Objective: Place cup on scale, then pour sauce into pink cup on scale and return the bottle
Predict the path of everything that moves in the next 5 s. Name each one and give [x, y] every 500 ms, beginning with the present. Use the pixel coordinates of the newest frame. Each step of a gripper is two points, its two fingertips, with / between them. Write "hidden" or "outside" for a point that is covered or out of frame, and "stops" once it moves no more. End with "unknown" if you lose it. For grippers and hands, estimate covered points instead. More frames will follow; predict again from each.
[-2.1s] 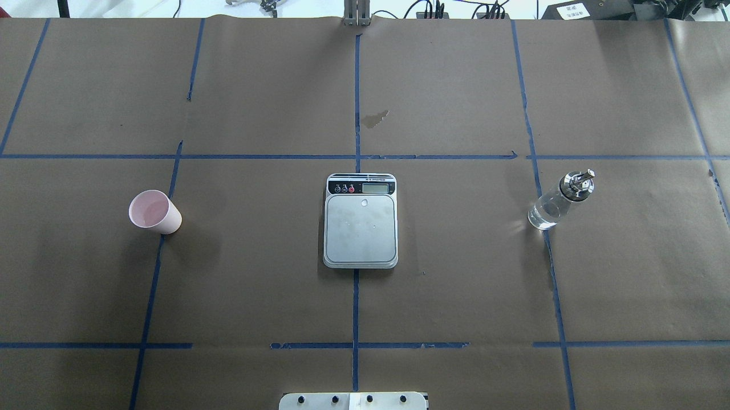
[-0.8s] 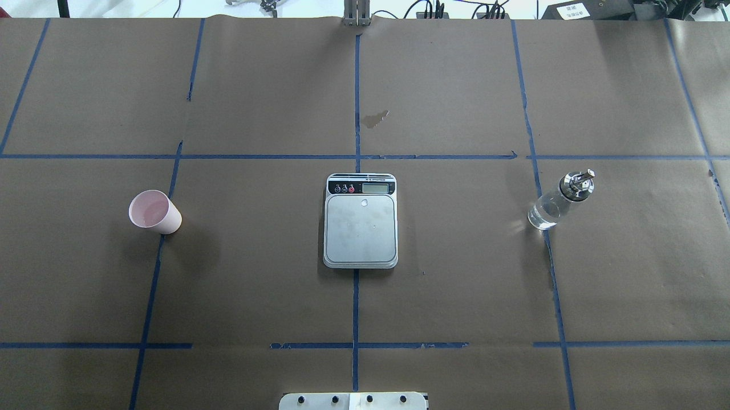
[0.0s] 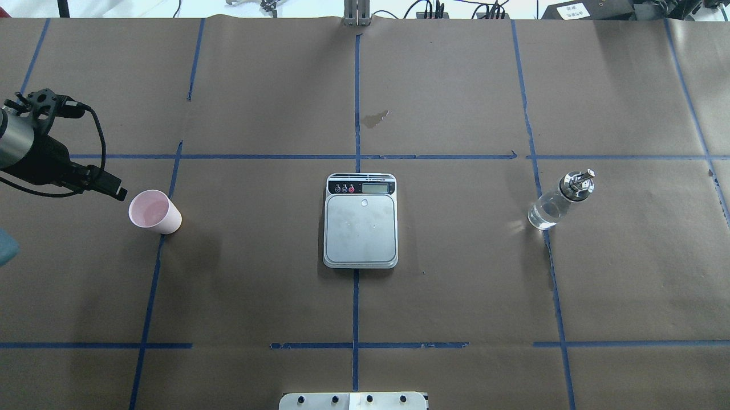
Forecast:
pink plastic cup: [156, 213] [156, 213] [162, 211] [176, 204] [267, 187] [351, 212] [365, 217] stops
robot's left gripper: [85, 188]/[123, 195] [99, 194]/[135, 201] [121, 211]/[155, 216] [146, 212]/[155, 213] [249, 190]/[250, 190] [344, 221]/[346, 220] [348, 225]/[349, 224] [343, 226]/[352, 223] [339, 208]/[364, 199] [334, 196]/[359, 186] [327, 191]/[351, 181]
robot's right gripper: outside outside outside outside outside outside outside outside [719, 185]/outside [694, 214]/[723, 209] [659, 224]/[696, 215]

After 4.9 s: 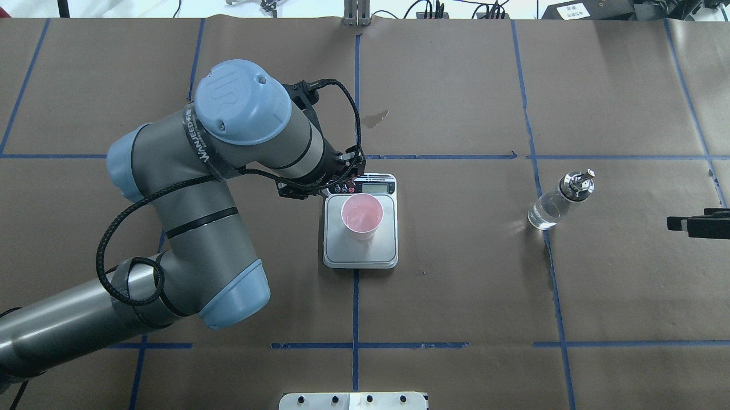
robot's left gripper: [327, 191]/[351, 182] [325, 189]/[349, 180] [318, 186]/[342, 177] [315, 185]/[339, 176] stops
robot's right gripper: [667, 224]/[702, 216] [603, 243]/[641, 233] [565, 257]/[604, 248] [547, 247]/[584, 240] [560, 229]/[600, 223] [550, 222]/[592, 217] [551, 217]/[594, 213] [550, 215]/[592, 211] [549, 213]/[592, 210] [545, 208]/[588, 204] [546, 201]/[589, 198]

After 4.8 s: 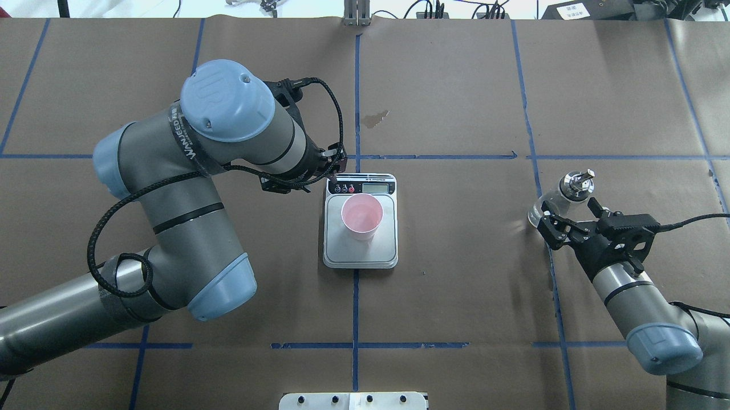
clear glass bottle with metal spout: [559, 203] [559, 203] [559, 200] [559, 197] [537, 181] [514, 165] [492, 149] [470, 142] [459, 149] [452, 159] [448, 167]
robot's left gripper: [309, 186]/[333, 177] [309, 186]/[333, 177] [309, 186]/[333, 177] [307, 187]/[332, 178] [308, 187]/[332, 178] [308, 187]/[332, 178] [304, 188]/[328, 179] [280, 170]/[305, 163] [223, 130]/[249, 127] [166, 112]/[192, 112] [126, 98]/[152, 101]
robot's right gripper: [546, 204]/[589, 201] [545, 199]/[588, 197] [541, 197]/[584, 194] [534, 192]/[574, 188] [535, 182]/[565, 178] [509, 161]/[540, 154] [475, 144]/[507, 135] [455, 136]/[487, 123] [443, 149]/[475, 134] [438, 156]/[462, 135] [438, 168]/[447, 144]

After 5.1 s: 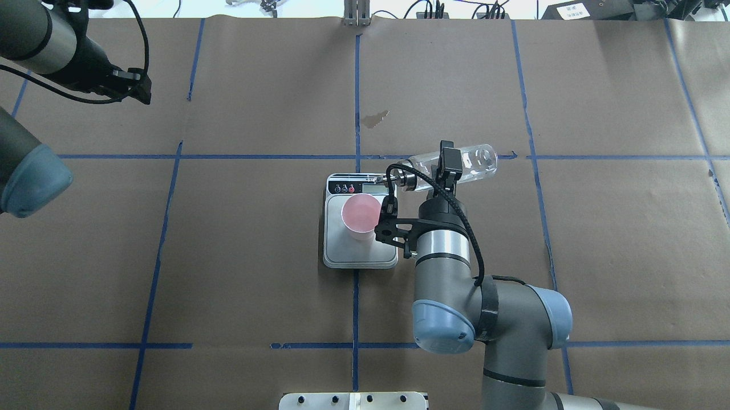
clear glass bottle with metal spout: [447, 167] [449, 165] [449, 163] [448, 161] [451, 164] [451, 175] [459, 189] [495, 200] [529, 205] [543, 204] [548, 204]
robot's right gripper: [439, 168]/[446, 144] [443, 167]/[443, 144] [447, 164]/[440, 142] [448, 162]/[438, 141] [448, 161]/[442, 140] [442, 173]/[453, 152] [441, 184]/[469, 169] [478, 189]/[512, 183] [509, 194]/[541, 193] [521, 194]/[552, 194] [526, 194]/[557, 195]

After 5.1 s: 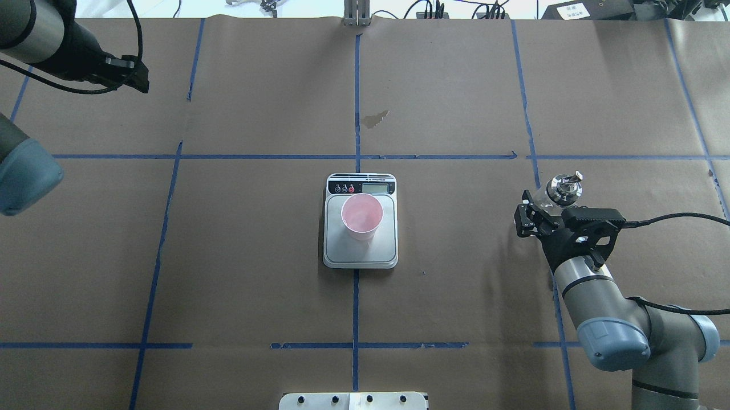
robot's right gripper: [527, 194]/[558, 195] [530, 197]/[561, 197] [527, 200]/[570, 202] [532, 200]/[575, 202] [536, 201]/[580, 203] [531, 208]/[574, 209] [533, 229]/[577, 228] [565, 251]/[610, 247] [591, 228]/[637, 227] [597, 180]/[643, 180] [622, 137]/[667, 132]

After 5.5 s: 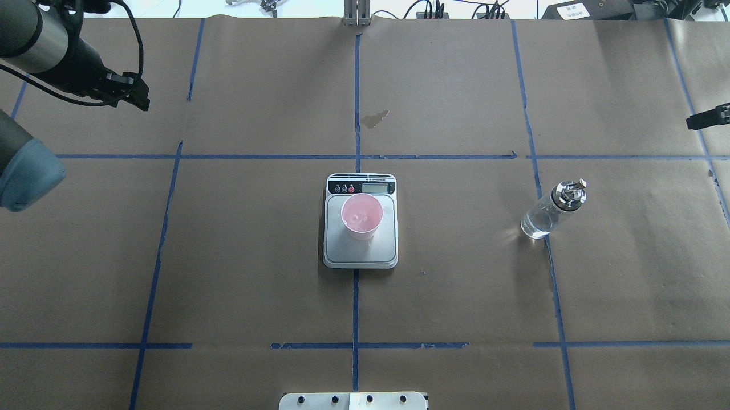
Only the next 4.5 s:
robot's left gripper: [116, 100]/[145, 104] [43, 77]/[86, 91] outside outside outside outside outside outside outside outside
robot's right gripper: [691, 127]/outside outside outside outside outside stops

